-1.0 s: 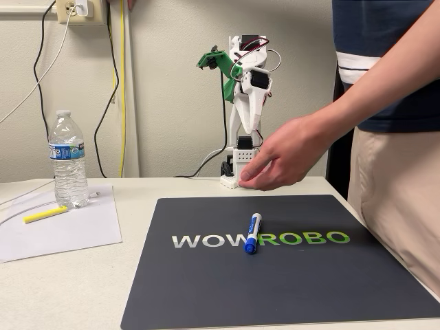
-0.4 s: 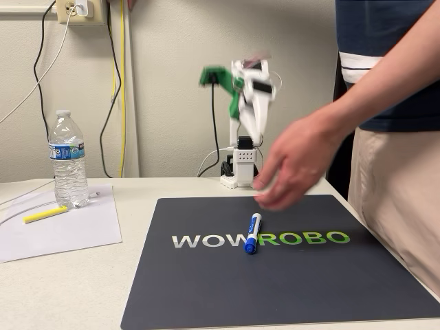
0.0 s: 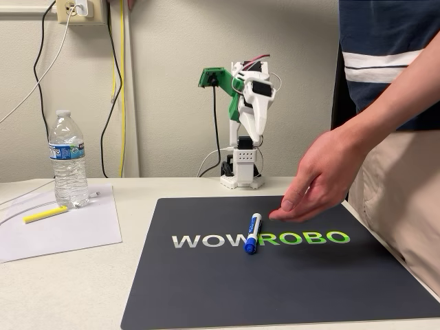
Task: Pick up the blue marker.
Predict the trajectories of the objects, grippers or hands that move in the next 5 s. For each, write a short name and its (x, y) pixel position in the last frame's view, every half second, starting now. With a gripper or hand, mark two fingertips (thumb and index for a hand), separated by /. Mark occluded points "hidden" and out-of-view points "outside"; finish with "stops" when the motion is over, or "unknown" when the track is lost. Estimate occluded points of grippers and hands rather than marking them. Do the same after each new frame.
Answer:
blue marker: (253, 233) (253, 233) (253, 233) (253, 233) (253, 233) (253, 233) (253, 233) (253, 233) (253, 233) (249, 231) (242, 225)
white robot gripper: (255, 141)/(258, 142) (242, 158)/(246, 158) (232, 164)/(239, 163) (235, 175)/(241, 174) (240, 188)/(245, 187) (243, 207)/(249, 208) (241, 221)/(259, 224) (240, 230)/(264, 233) (241, 234)/(262, 237) (241, 234)/(257, 237) (241, 234)/(250, 235)
human hand: (284, 208)/(269, 217) (299, 221)/(286, 229) (303, 227)/(292, 236) (319, 242)/(317, 252) (337, 257)/(344, 270) (352, 267)/(363, 278) (351, 263)/(362, 276) stops

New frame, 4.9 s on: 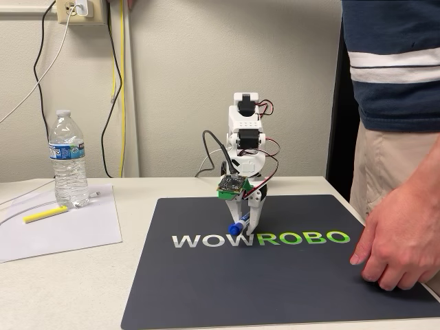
blue marker: (241, 223) (244, 229) (245, 233) (244, 233) (243, 232) (242, 231) (241, 229) (241, 228) (249, 175) (258, 105) (259, 97)
white robot gripper: (241, 234)/(248, 235) (241, 234)/(254, 236) (240, 232)/(256, 235) (239, 229)/(254, 232) (240, 230)/(251, 232) (241, 232)/(251, 233) (241, 232)/(251, 234) (241, 232)/(249, 234) (246, 182)/(256, 185) (260, 107)/(264, 109) (260, 98)/(264, 95)

